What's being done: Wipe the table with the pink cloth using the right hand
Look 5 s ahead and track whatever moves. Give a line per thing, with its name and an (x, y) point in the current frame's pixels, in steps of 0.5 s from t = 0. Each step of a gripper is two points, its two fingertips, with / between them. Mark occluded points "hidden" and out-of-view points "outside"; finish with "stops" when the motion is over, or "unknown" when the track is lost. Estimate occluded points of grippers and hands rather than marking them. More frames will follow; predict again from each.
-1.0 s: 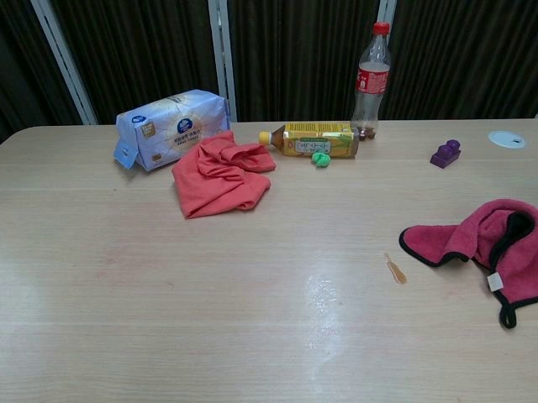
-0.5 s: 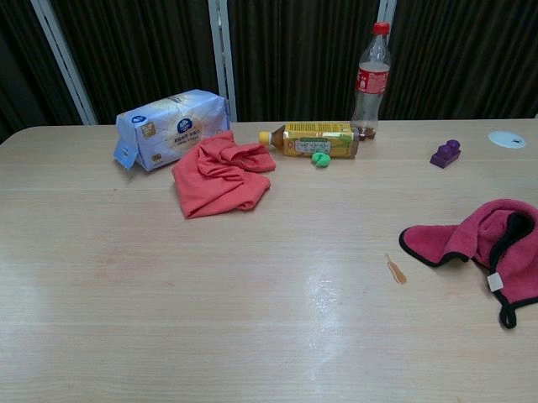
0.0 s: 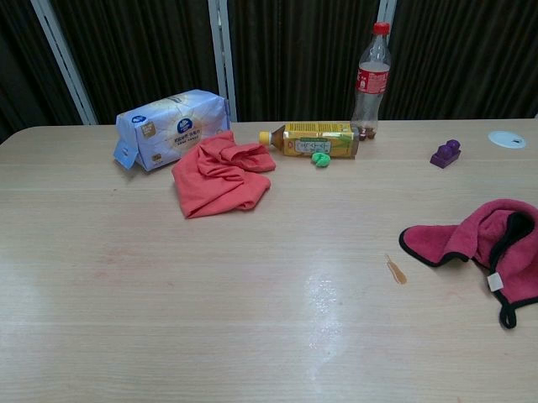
pink cloth with black trim: (492, 248) (492, 248) (492, 248) (476, 244) (416, 245) (386, 264) (454, 248) (480, 244) (427, 266) (414, 242) (465, 177)
right gripper: outside (525, 175)/(536, 248) (509, 197)/(530, 260) (487, 207)/(498, 239) (411, 212)/(420, 238) (376, 233)/(385, 260) (468, 223)/(476, 249) (478, 213)/(487, 239) (398, 231)/(406, 257) (400, 204)/(407, 231) (468, 133)/(473, 157)

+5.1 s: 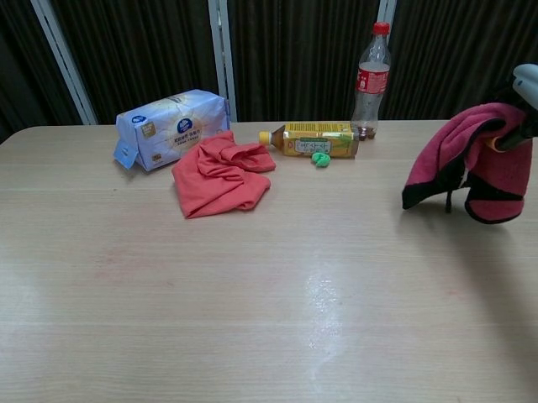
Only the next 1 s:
pink cloth with black trim: (475, 164) (451, 206) (451, 206)
right gripper: (482, 119)/(487, 143) (492, 85)/(519, 169) outside

